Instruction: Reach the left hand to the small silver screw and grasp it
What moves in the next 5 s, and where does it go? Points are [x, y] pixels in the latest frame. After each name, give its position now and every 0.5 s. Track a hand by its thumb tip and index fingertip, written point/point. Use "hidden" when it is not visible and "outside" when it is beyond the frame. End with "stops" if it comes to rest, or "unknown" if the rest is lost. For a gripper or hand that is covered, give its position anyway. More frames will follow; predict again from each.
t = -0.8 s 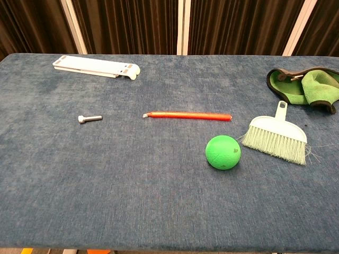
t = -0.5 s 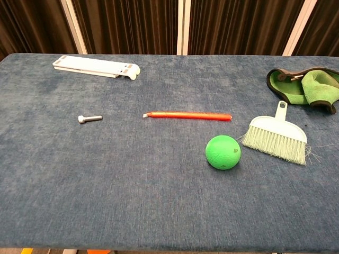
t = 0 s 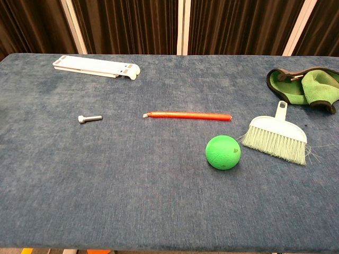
left robot hand: outside [8, 76]/[33, 37] [65, 101]/[80, 79] [89, 119]/[98, 106] [94, 126]/[99, 115] [96, 126]/[100, 117] [97, 125]/[99, 118] [96, 121]/[98, 115] [92, 111]/[93, 106] [86, 111]/[88, 105] [77, 107]/[83, 95]

